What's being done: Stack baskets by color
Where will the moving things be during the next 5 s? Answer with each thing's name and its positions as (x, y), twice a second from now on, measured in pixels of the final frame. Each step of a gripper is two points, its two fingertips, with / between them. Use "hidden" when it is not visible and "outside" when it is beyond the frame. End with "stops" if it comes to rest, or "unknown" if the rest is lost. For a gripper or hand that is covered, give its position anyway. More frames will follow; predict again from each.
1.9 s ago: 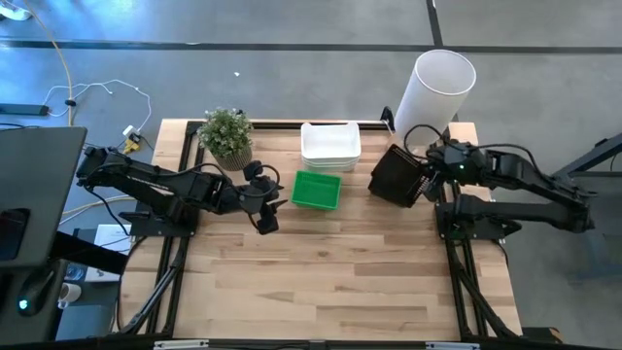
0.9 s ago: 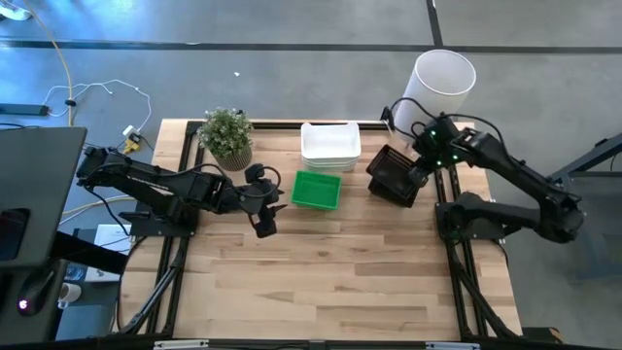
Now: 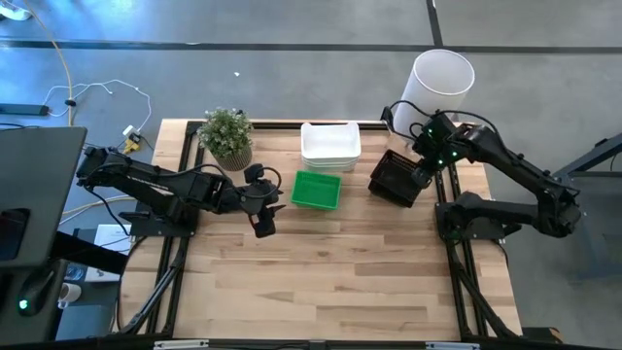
black plastic basket: (397, 175) (396, 180) (391, 184) (386, 190) (384, 195) (384, 196) (384, 196) (384, 196) (385, 196) stops
stack of black baskets: (396, 184) (395, 185) (391, 187) (386, 192) (384, 197) (384, 197) (384, 197) (384, 197) (385, 197) stops
robot's left gripper: (283, 193)/(285, 204) (283, 193)/(285, 204) (282, 193)/(285, 204) (282, 193)/(284, 204) (282, 193)/(284, 204) (282, 193)/(284, 204) (283, 203)/(284, 213) (287, 205)/(288, 216) (296, 212)/(297, 222) (305, 218)/(305, 227) (312, 217)/(313, 227)
robot's right gripper: (416, 170)/(416, 170) (413, 174)/(413, 174) (406, 176)/(406, 176) (402, 183)/(402, 183) (398, 187)/(399, 186) (396, 190)/(399, 184) (376, 211)/(378, 205) (369, 227)/(372, 221) (375, 228)/(379, 222) (385, 221)/(389, 215) (379, 221)/(383, 215)

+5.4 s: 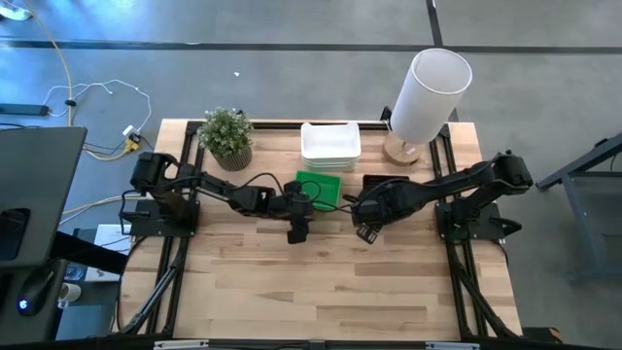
robot's left gripper: (312, 210)/(312, 219) (318, 209)/(320, 218) (322, 202)/(324, 212) (322, 204)/(322, 214) (305, 194)/(305, 204) (278, 191)/(278, 201) (259, 197)/(259, 206) (252, 205)/(251, 215) (248, 209)/(245, 220) stops
robot's right gripper: (370, 219)/(374, 213) (370, 219)/(374, 213) (370, 219)/(374, 213) (366, 220)/(370, 213) (349, 207)/(351, 199) (362, 198)/(364, 190) (376, 198)/(377, 190) (384, 203)/(384, 195) stops

